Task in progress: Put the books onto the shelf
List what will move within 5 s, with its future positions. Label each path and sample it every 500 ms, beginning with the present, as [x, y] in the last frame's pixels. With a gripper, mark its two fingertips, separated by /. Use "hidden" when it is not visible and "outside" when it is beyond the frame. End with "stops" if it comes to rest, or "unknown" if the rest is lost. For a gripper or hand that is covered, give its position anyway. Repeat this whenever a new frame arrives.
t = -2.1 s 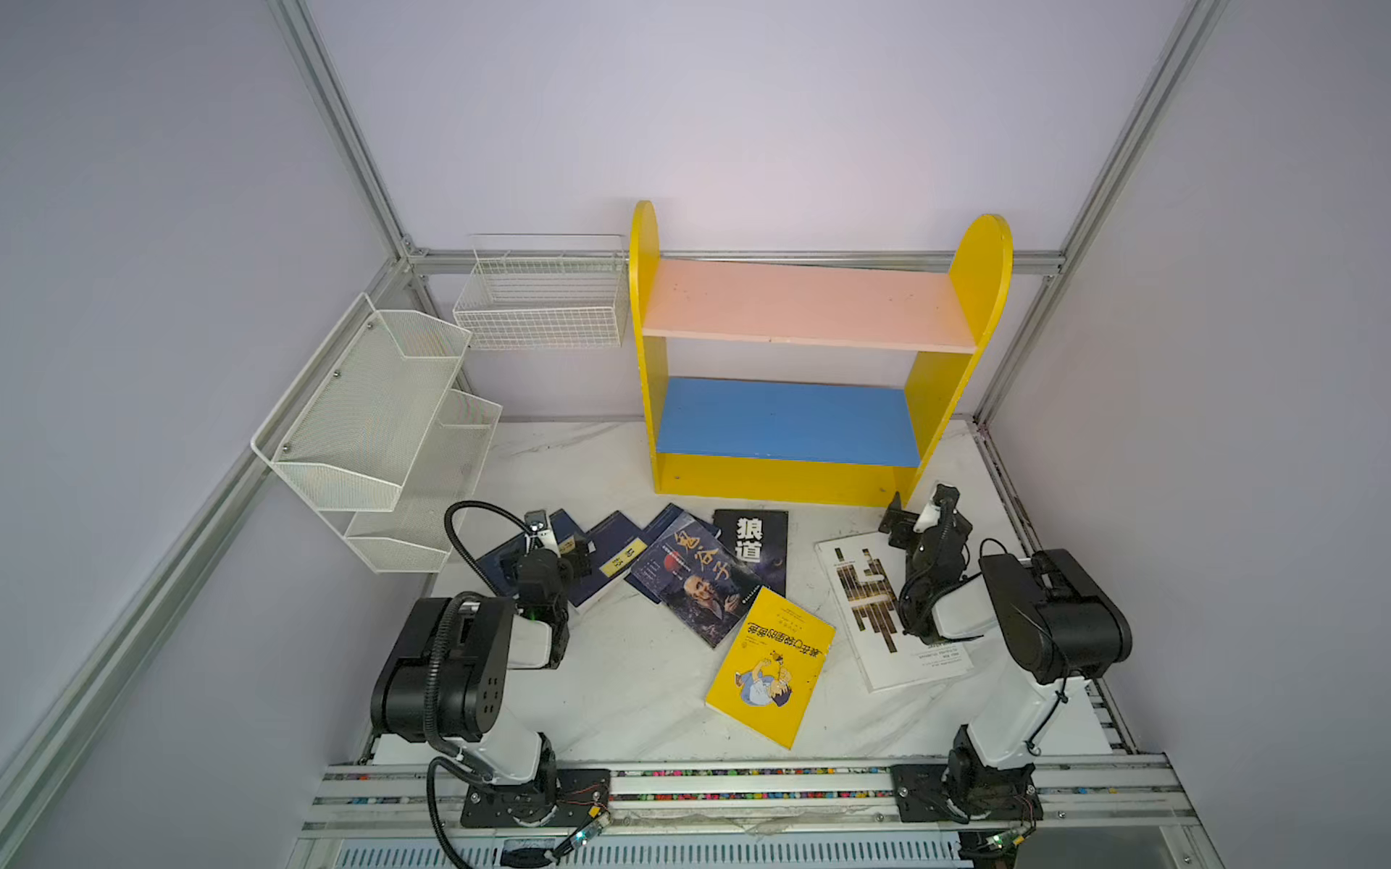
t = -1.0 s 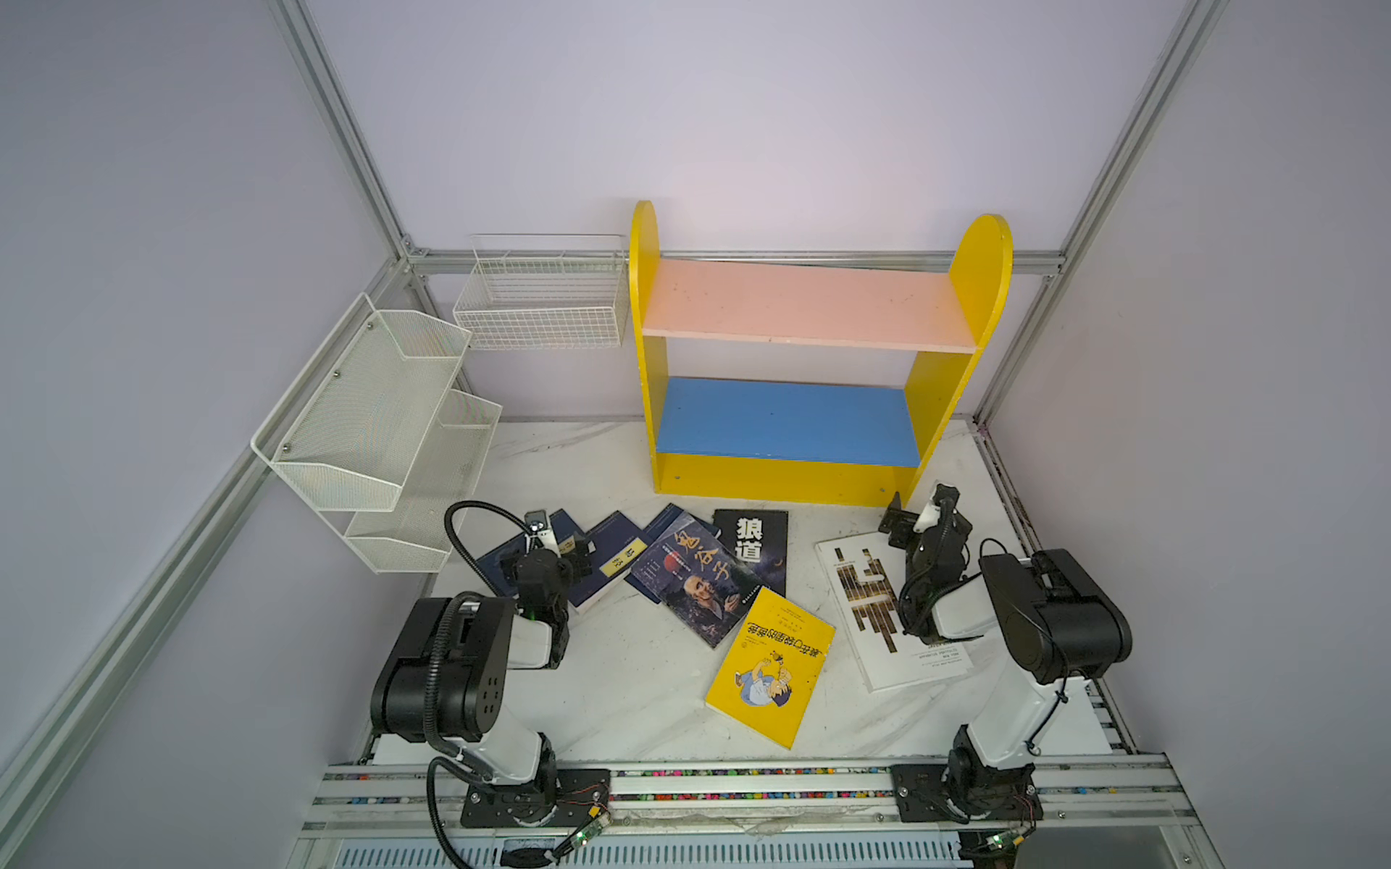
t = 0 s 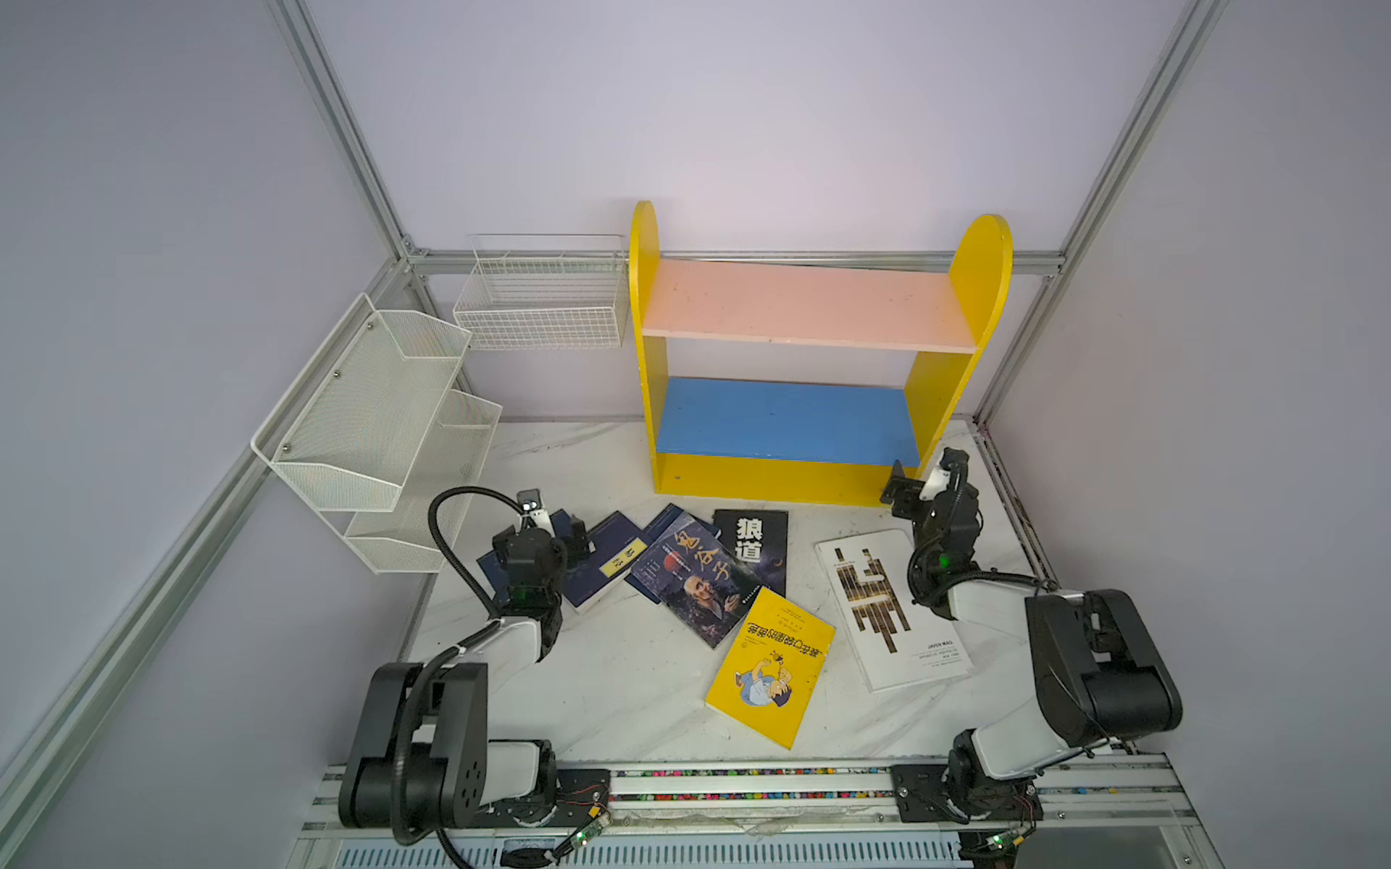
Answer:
robot's left gripper: [517, 523]/[573, 514] [612, 515]/[656, 491] [646, 508]/[680, 481] [635, 564]/[672, 533] [641, 624]/[674, 588] [645, 626]/[673, 589] [661, 612]/[684, 581] [672, 609]/[691, 583] [670, 596]/[685, 577] [669, 603]/[681, 589] [645, 608]/[664, 588]
robot's right gripper: [895, 460]/[948, 470] [786, 460]/[827, 471] [778, 470]/[812, 486] [756, 496]/[799, 498] [713, 536]/[745, 530] [698, 554]/[718, 548] [694, 562]/[712, 557] [696, 564]/[713, 561] [691, 563]/[706, 560] [690, 564]/[705, 561] [720, 531]/[739, 531]

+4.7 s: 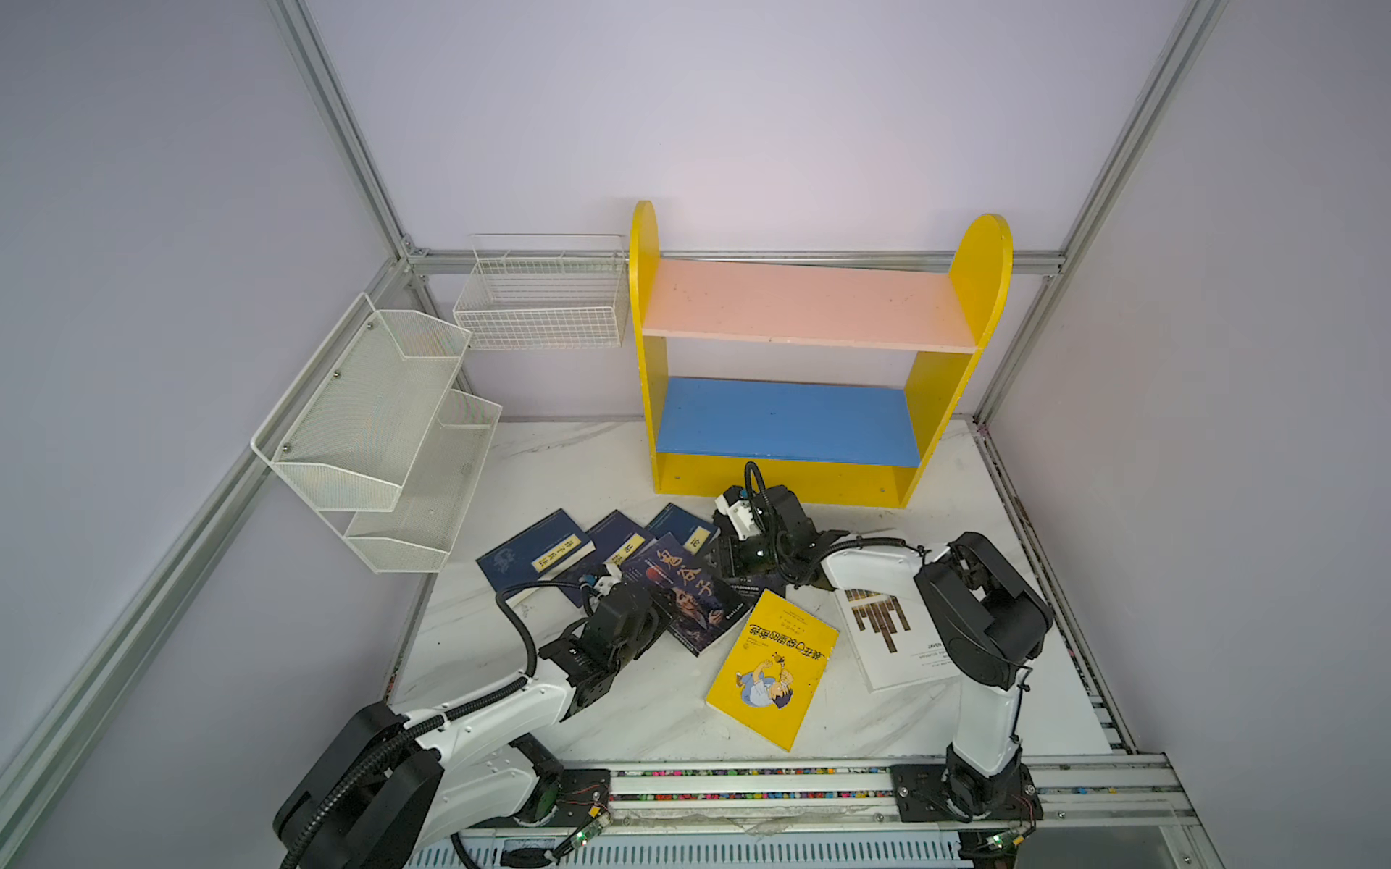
white book with brown pattern: [891, 608] [891, 608] [891, 608] [893, 607] [885, 613] [881, 599] [845, 591] [812, 587] [805, 584] stops
purple book with portrait: [682, 591] [677, 599] [676, 600] [676, 600] [676, 600] [676, 600] [665, 601] stops
robot's left gripper: [661, 606]/[674, 592] [620, 601]/[649, 573] [672, 571]/[722, 551] [796, 586]/[846, 579] [824, 589]/[870, 575] [829, 577]/[874, 562] [827, 525]/[870, 508] [853, 523]/[894, 507] [759, 567]/[805, 552] [745, 580]/[788, 568] [758, 579]/[793, 570]
robot's right gripper: [696, 560]/[713, 557] [768, 485]/[794, 490] [888, 507]/[929, 533] [902, 542]/[940, 573] [887, 568]/[924, 598] [885, 543]/[916, 569] [871, 536]/[896, 562] [829, 532]/[853, 555] [830, 548]/[858, 568] [827, 572]/[848, 586] [819, 564]/[834, 574]

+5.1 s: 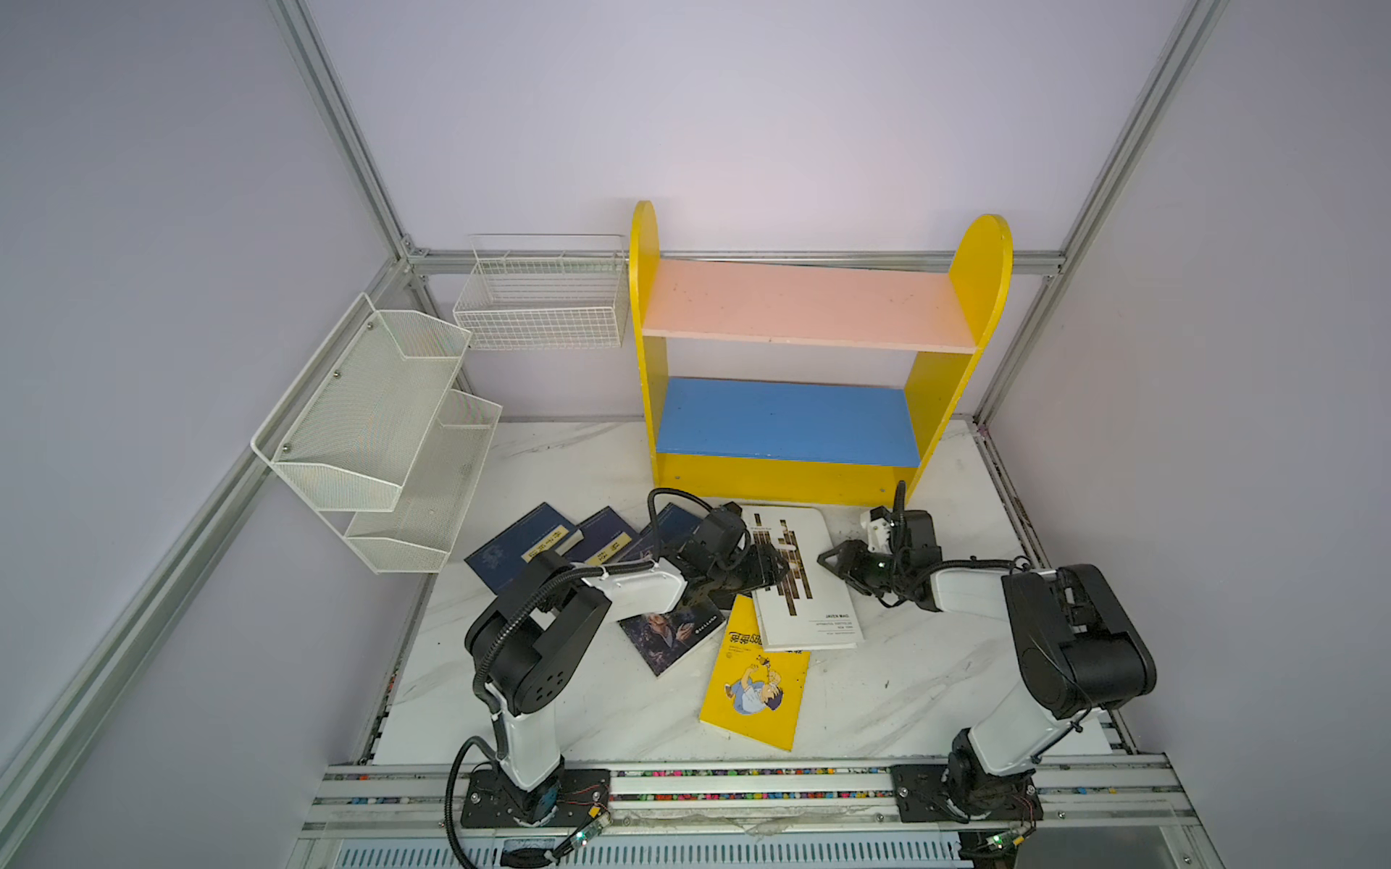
white book with brown pattern: [800, 576] [796, 558] [798, 563] [778, 503] [759, 442] [744, 406] stops
robot's left gripper: [760, 575]/[790, 567] [780, 555]/[795, 548] [776, 558]/[786, 555] [750, 514]/[759, 509] [740, 430]/[747, 423] [733, 415]/[739, 407] [744, 417]/[758, 398] [734, 436]/[762, 409] [680, 477]/[715, 452] [649, 497]/[685, 469] [642, 509]/[678, 479]
robot's right gripper: [819, 561]/[833, 571] [817, 553]/[830, 563] [819, 532]/[839, 547] [838, 478]/[858, 497] [847, 461]/[867, 481] [826, 453]/[843, 476] [809, 449]/[821, 472] [808, 440]/[819, 461] [813, 429]/[828, 444] [798, 435]/[810, 445] [803, 437]/[805, 439]

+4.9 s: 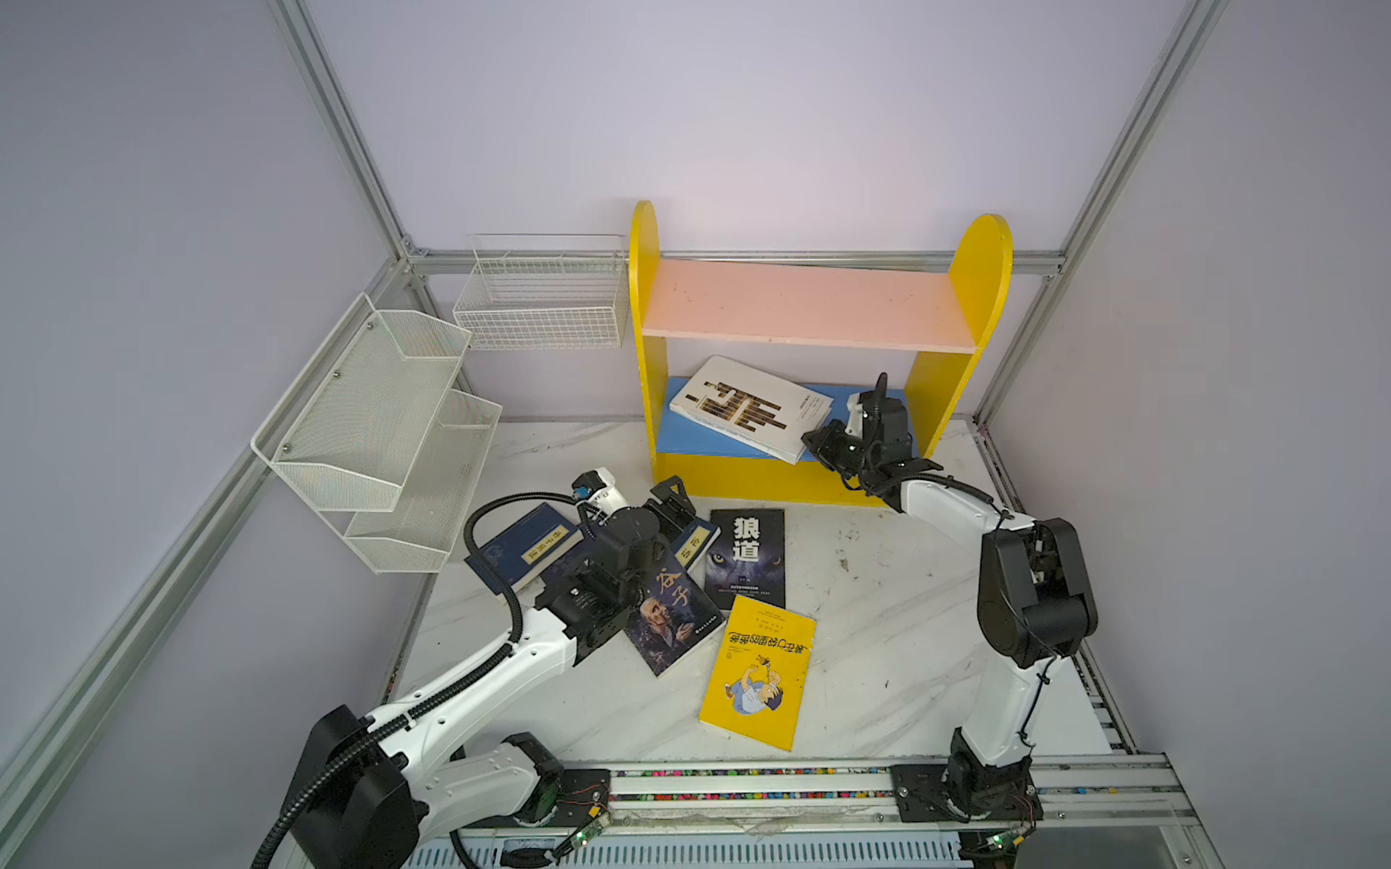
robot's left gripper: [642, 509]/[678, 479] [627, 519]/[665, 486] [606, 529]/[645, 493] [601, 531]/[641, 494] [597, 543]/[636, 505] [597, 545]/[635, 506] [597, 549]/[634, 510] [596, 551]/[634, 512] [595, 553]/[632, 514] [589, 590]/[629, 553] [597, 651]/[637, 614]
robot's right gripper: [802, 437]/[805, 440] [805, 436]/[806, 437] [829, 431]/[830, 432] [812, 427]/[813, 428] [804, 426]/[805, 426] [807, 427]/[809, 428] [799, 428]/[800, 429] [799, 427]/[800, 428] [793, 424]/[808, 435] [812, 443]/[839, 453] [742, 539]/[769, 534]

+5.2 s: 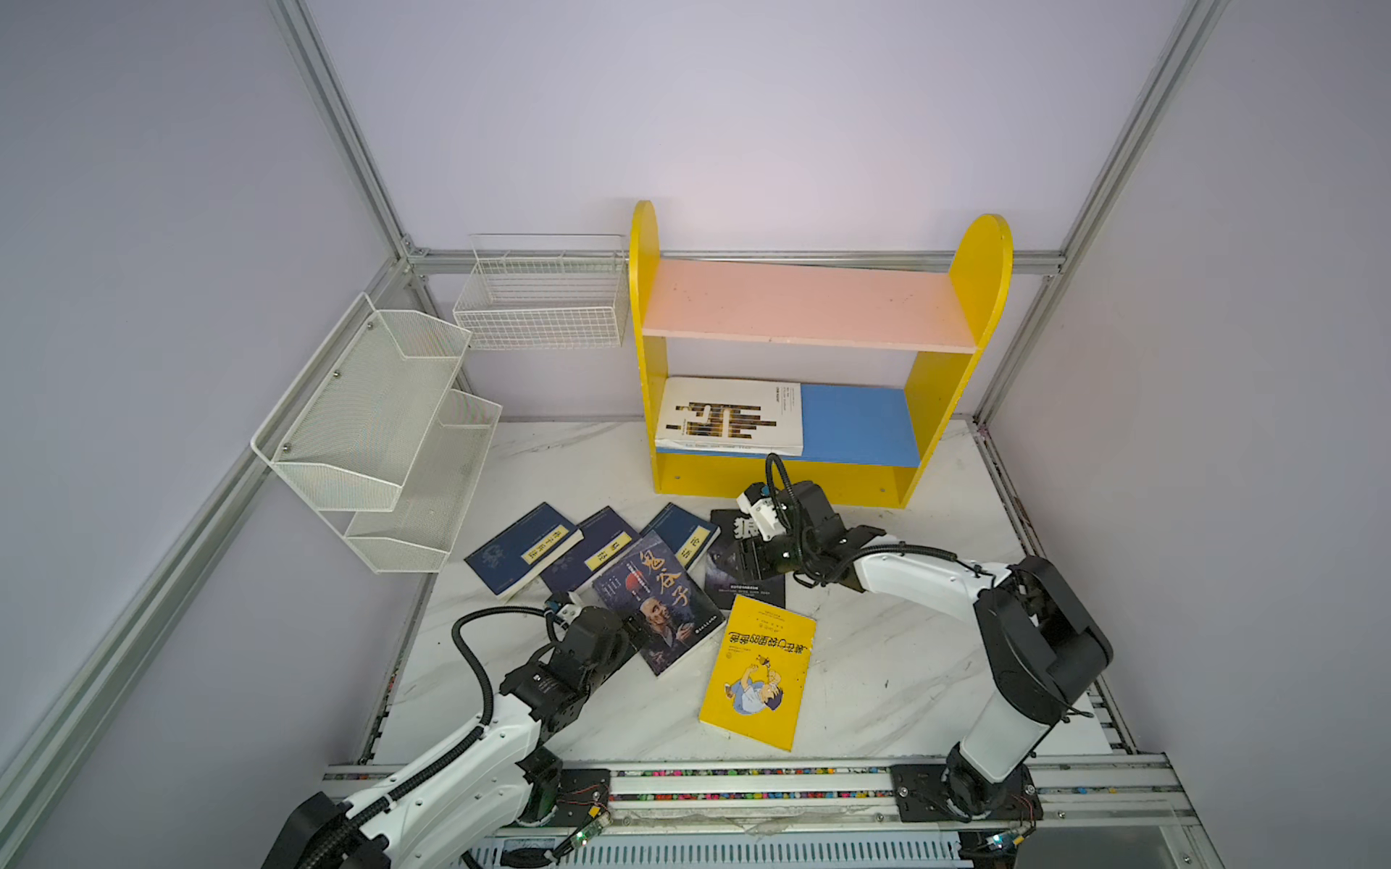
purple book with portrait: [656, 602] [656, 602] [658, 594] [659, 591] [662, 587] [667, 581] [696, 555] [753, 490] [770, 436] [779, 423] [791, 419]
robot's left gripper: [604, 652]/[643, 616] [621, 631]/[656, 596] [630, 619]/[663, 585] [639, 607]/[656, 586] [653, 602]/[664, 589] [653, 610]/[657, 606] [684, 566]/[688, 562] [749, 500]/[753, 497] [764, 452]/[768, 449] [779, 440]/[782, 436] [789, 438]/[791, 434]
robot's right gripper: [717, 564]/[742, 557] [686, 579]/[699, 574] [683, 575]/[689, 573] [682, 573]/[688, 570] [680, 574]/[685, 572] [675, 579]/[686, 575] [726, 489]/[749, 493] [824, 444]/[847, 465] [830, 483]/[835, 512] [822, 470]/[816, 500] [817, 460]/[815, 468]

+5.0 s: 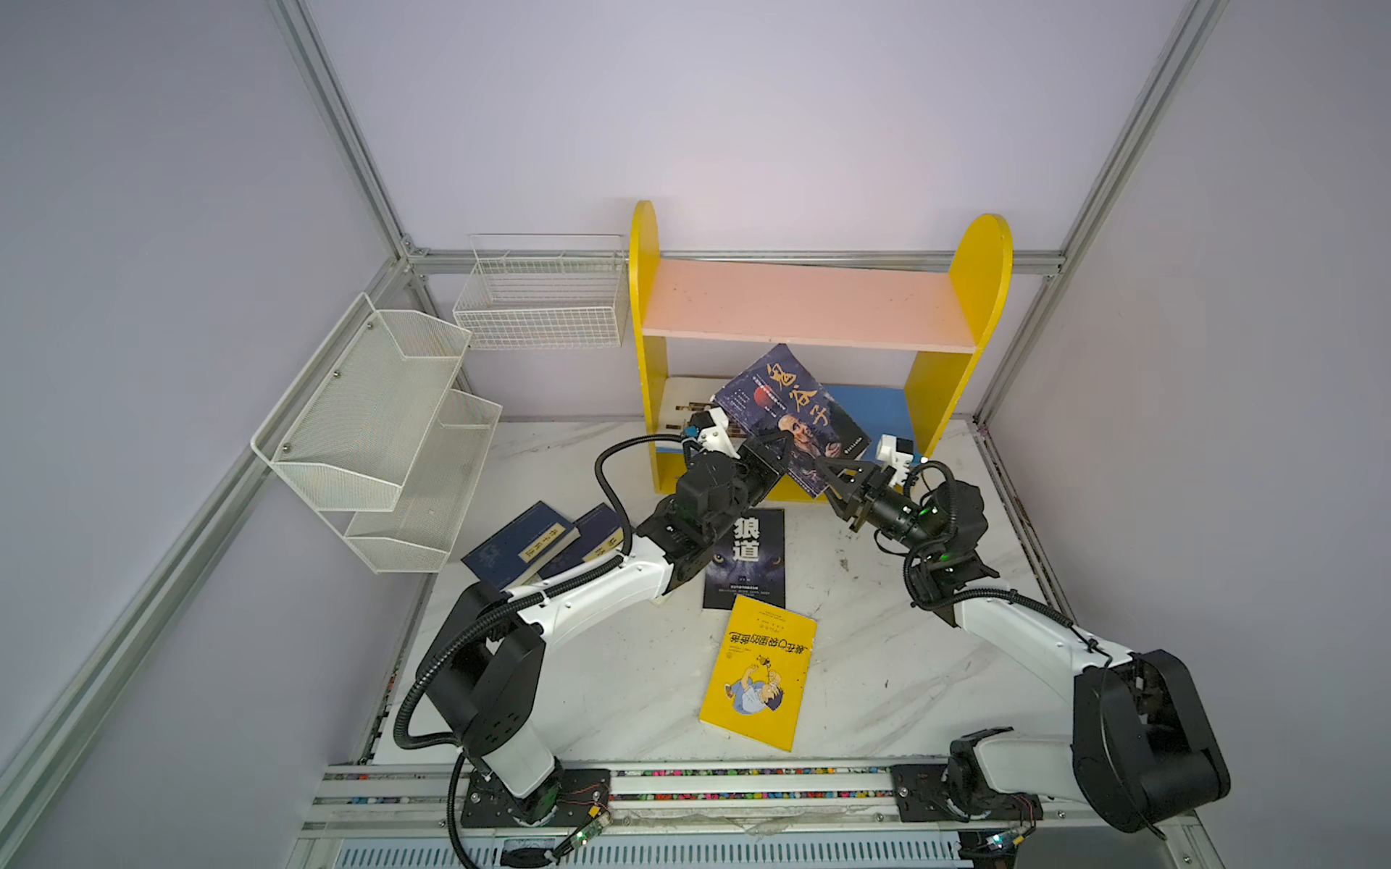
purple book with portrait: [791, 419] [785, 423] [776, 429] [775, 420] [767, 421] [767, 416] [762, 396] [753, 400] [730, 390] [715, 394] [713, 399]
robot's left gripper: [789, 438]/[792, 435] [762, 446]/[780, 423] [724, 443]/[733, 432] [731, 429]/[733, 426] [730, 430]/[732, 427] [731, 431]/[733, 428] [706, 442]/[727, 411] [573, 490]/[600, 450] [562, 520]/[595, 478] stops
robot's right gripper: [817, 460]/[814, 469] [818, 456]/[815, 461] [814, 464]/[812, 468] [814, 466]/[810, 483] [814, 462]/[810, 485] [807, 463]/[805, 472] [808, 425]/[809, 430] [791, 426]/[793, 430] [771, 409]/[774, 413] [752, 416]/[755, 420] [751, 417]/[754, 421]

